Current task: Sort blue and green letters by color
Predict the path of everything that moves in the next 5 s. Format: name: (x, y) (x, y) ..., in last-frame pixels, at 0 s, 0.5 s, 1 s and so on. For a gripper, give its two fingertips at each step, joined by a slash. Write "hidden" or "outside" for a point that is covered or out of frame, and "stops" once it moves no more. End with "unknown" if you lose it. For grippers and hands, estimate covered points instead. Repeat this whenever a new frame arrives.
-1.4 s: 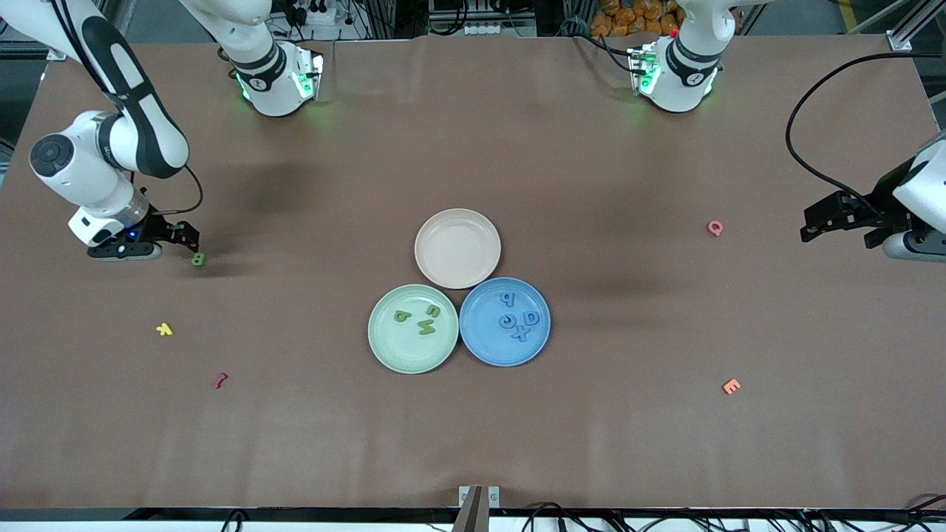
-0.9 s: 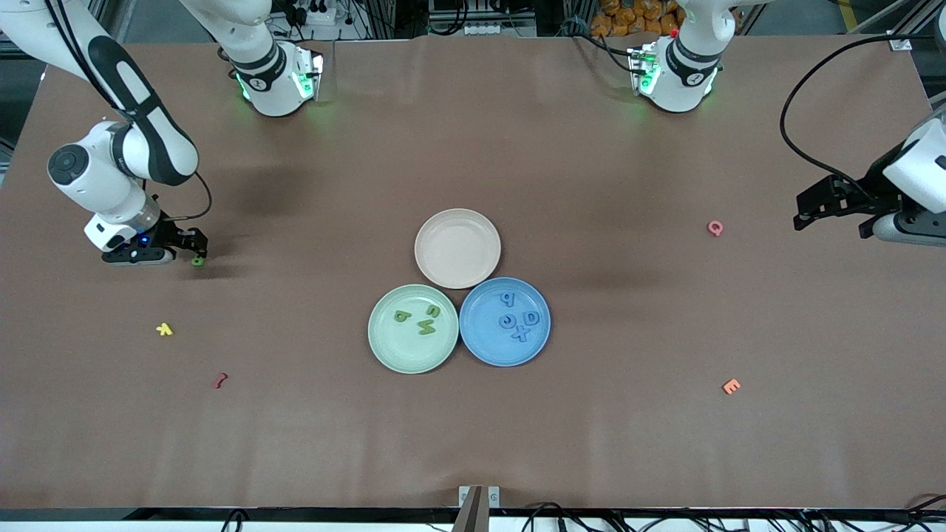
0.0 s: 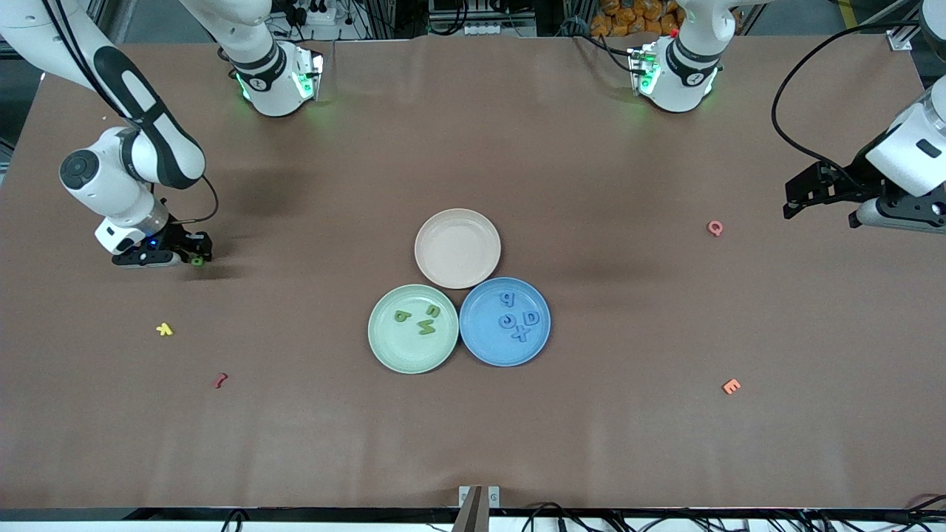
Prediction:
green letter B: (198, 260) (198, 260) (206, 263) (231, 268) (281, 271) (327, 274) (365, 284) (393, 300) (406, 318) (408, 327) (408, 330)
robot's right gripper: (187, 259)/(208, 257) (191, 260)/(206, 259) (194, 261)/(205, 260) (225, 269)/(235, 269) (279, 271)/(289, 272) (327, 268)/(337, 272) (364, 277)/(373, 283) (391, 294)/(399, 301) (400, 305)/(410, 314) (395, 301)/(419, 324) (386, 302)/(411, 327)

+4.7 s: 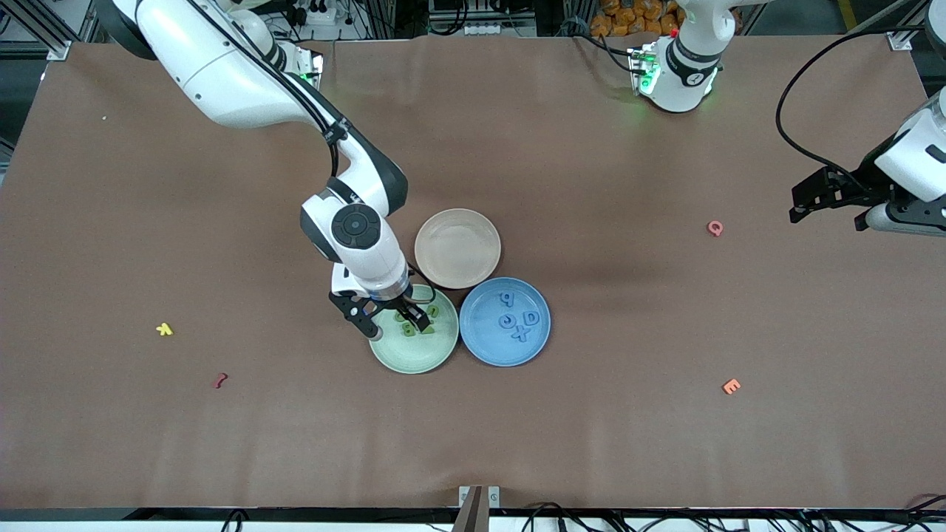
robot's left gripper: (794, 219)/(854, 225) (795, 220)/(854, 226) (813, 231)/(869, 233) (786, 229)/(845, 237) (789, 227)/(849, 231) (803, 226)/(861, 227) (799, 220)/(861, 223) (805, 209)/(869, 216) stops
robot's right gripper: (394, 303)/(419, 326) (378, 301)/(407, 327) (334, 300)/(372, 323) (287, 297)/(332, 314) (216, 273)/(268, 282) (144, 265)/(200, 269) (100, 272)/(160, 275) (60, 269)/(122, 266) (60, 250)/(123, 247) (69, 235)/(130, 232) (65, 232)/(125, 231)

